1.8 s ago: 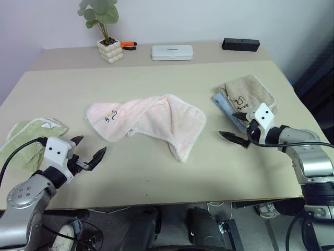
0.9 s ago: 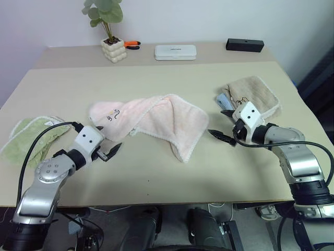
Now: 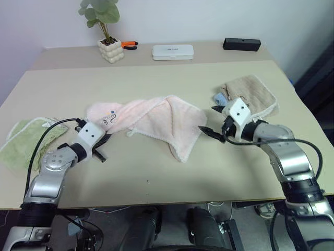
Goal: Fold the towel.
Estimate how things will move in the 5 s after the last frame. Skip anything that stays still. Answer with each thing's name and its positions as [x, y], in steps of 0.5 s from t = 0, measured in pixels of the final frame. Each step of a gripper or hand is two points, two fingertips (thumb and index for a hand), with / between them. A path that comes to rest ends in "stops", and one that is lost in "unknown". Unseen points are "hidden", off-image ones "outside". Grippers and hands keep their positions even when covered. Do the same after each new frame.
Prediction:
pink towel: [151, 122] [149, 123] [150, 122] [135, 56] [146, 130] [143, 137] [143, 136] [142, 135] [142, 134] [142, 134] [157, 134]
left gripper: [110, 133]/[112, 134] [103, 136]/[105, 138] [103, 136]/[105, 138] [49, 33]/[52, 35] [69, 145]/[72, 146] [68, 144]/[70, 146] [61, 135]/[72, 138] [53, 125]/[73, 129] [92, 130]/[110, 141] [134, 140]/[146, 158] [137, 142]/[149, 159]
right gripper: [198, 126]/[211, 107] [192, 115]/[206, 104] [197, 111]/[200, 109] [219, 24]/[222, 19] [217, 126]/[218, 122] [215, 121]/[217, 117] [215, 125]/[222, 118] [215, 130]/[227, 119] [207, 131]/[216, 128] [203, 130]/[205, 134] [223, 126]/[224, 129]

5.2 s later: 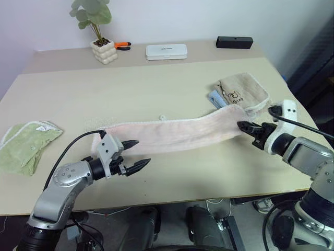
pink towel: [172, 134] [154, 136] [154, 136] [154, 136] [154, 136] [155, 136] [145, 135] [125, 133] [139, 136] stops
left gripper: [139, 141]/[151, 158] [139, 142]/[152, 159] [138, 144]/[150, 161] [129, 143]/[143, 158] [114, 151]/[128, 159] [106, 146]/[107, 150] [96, 133]/[97, 136] [91, 124]/[93, 126] [143, 134]/[147, 137] [142, 133]/[149, 139] [120, 125]/[125, 128]
right gripper: [237, 122]/[239, 126] [182, 142]/[184, 140] [168, 147]/[178, 131] [175, 135]/[176, 132] [173, 131]/[177, 120] [161, 141]/[166, 113] [160, 140]/[165, 112] [163, 141]/[168, 113] [165, 139]/[171, 113] [163, 134]/[168, 114] [151, 125]/[153, 119]
human hand: outside outside [326, 70]/[321, 73] [308, 65]/[302, 68] [312, 72]/[306, 77] [316, 79]/[310, 83] [319, 84]/[313, 87] [322, 86]/[317, 88] [321, 84]/[315, 87] [319, 86]/[313, 89] [316, 89]/[311, 93]

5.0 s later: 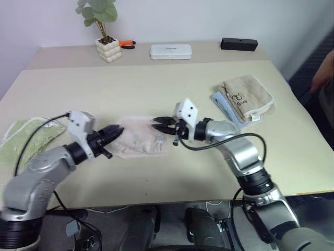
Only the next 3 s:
pink towel: [139, 138] [138, 138] [138, 138] [120, 139] [75, 142] [30, 146] [10, 150]
left gripper: [120, 125]/[125, 128] [110, 134]/[118, 136] [103, 130]/[111, 132] [114, 137]/[113, 143] [68, 146]/[68, 153] [21, 156]/[22, 163] outside
right gripper: [151, 125]/[153, 119] [157, 140]/[161, 128] [161, 140]/[168, 116] [159, 146]/[164, 119] [160, 147]/[164, 119] stops
human hand: [316, 89]/[311, 93] [315, 80]/[309, 83] [315, 77]/[309, 81] [318, 82]/[312, 85] [317, 93]/[314, 97] [316, 103]/[316, 108] [318, 106]/[314, 110]

